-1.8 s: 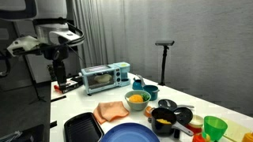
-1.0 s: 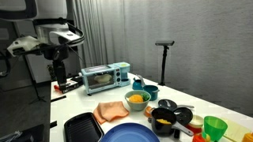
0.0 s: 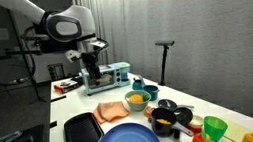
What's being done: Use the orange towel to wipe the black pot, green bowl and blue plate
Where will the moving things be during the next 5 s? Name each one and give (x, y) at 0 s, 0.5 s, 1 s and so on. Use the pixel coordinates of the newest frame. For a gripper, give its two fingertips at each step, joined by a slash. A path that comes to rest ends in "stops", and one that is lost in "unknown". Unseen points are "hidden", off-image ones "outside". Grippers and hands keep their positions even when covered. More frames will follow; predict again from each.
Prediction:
orange towel: (110, 112) (110, 112) (110, 112) (110, 112) (110, 112) (110, 112) (110, 111) (110, 109) (112, 101) (117, 91) (131, 99)
gripper: (98, 84)/(92, 79) (103, 87)/(97, 82) (106, 89)/(100, 84) (108, 98)/(102, 93) (107, 105)/(100, 100) (105, 109)/(98, 105) (105, 110)/(101, 109) (105, 107)/(104, 107) (104, 94)/(103, 94) (110, 83)/(110, 83) (129, 81)/(128, 81)

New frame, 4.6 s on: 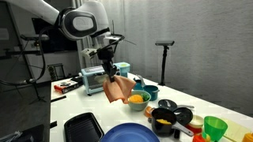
orange towel: (118, 89) (134, 101) (151, 114) (162, 121) (162, 118) (161, 120) (161, 117) (161, 112) (158, 111) (158, 111) (161, 114)
gripper: (113, 81)/(113, 81) (132, 83)/(132, 82) (149, 97)/(149, 96) (150, 117)/(150, 117) (156, 101)/(156, 100) (157, 121)/(157, 120) (155, 109)/(154, 109) (162, 109)/(162, 109) (161, 116)/(160, 115) (150, 100)/(150, 100) (163, 112)/(163, 111)

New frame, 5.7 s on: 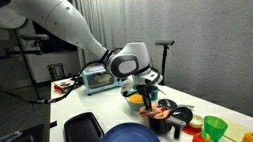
orange towel: (155, 112) (155, 108) (154, 97) (143, 85) (132, 97) (133, 102) (137, 97) (133, 94) (128, 91) (129, 98) (135, 96)
green bowl: (138, 100) (138, 100) (138, 100) (138, 100) (137, 100) (131, 99) (130, 100) (130, 100) (129, 98) stops
toy pineapple: (138, 98) (138, 98) (138, 98) (138, 98) hidden hidden (130, 98) (131, 98) (130, 96) stops
gripper: (150, 114)/(150, 114) (148, 105)/(148, 104) (154, 88)/(154, 88) (138, 76)/(138, 76) (125, 100)/(125, 99) (137, 101)/(137, 101) (138, 92)/(137, 91) (128, 93)/(128, 92) (123, 90)/(123, 90) (123, 96)/(123, 95) (137, 92)/(136, 92)

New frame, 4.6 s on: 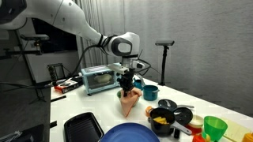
orange towel: (129, 100) (136, 95) (129, 91) (123, 90) (126, 91) (133, 90) (132, 90) (129, 103) (127, 122) (126, 126) (127, 136)
green bowl: (128, 98) (129, 98) (129, 98) (129, 97) (131, 97) (134, 98) stops
toy pineapple: (129, 96) (129, 96) (129, 96) (130, 95) (132, 95) (135, 96) (135, 96) hidden (134, 96) stops
gripper: (125, 96)/(125, 96) (138, 90)/(137, 90) (129, 86)/(129, 85) (117, 92)/(116, 92) (121, 91)/(121, 91) (130, 89)/(130, 88) (128, 82)/(127, 82) (123, 94)/(123, 93) (120, 114)/(120, 113) (120, 115)/(120, 114) (117, 140)/(117, 139)

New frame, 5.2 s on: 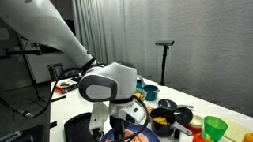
orange towel: (127, 140) hidden (156, 140) (153, 138) (142, 138) hidden (157, 140) (145, 135) (134, 130) (129, 137) hidden
blue plate: (130, 136) (131, 137) (132, 137) (132, 136) (132, 136) (131, 137) (132, 136) (131, 136) (130, 135) (134, 136) (136, 138)
gripper: outside outside outside outside outside outside outside (141, 137)/(141, 136) (128, 129)/(128, 128) (118, 140)/(117, 139) outside

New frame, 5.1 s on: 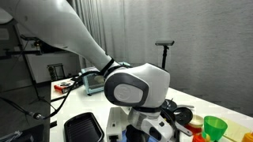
orange towel: hidden hidden (156, 140) (147, 139) (137, 138) (135, 140) hidden (152, 140) (141, 134) (124, 124) (127, 124)
gripper: outside outside outside (141, 134)/(141, 133) (126, 135)/(126, 134) outside outside outside (129, 125)/(129, 124) (116, 114)/(116, 114) (121, 114)/(121, 113)

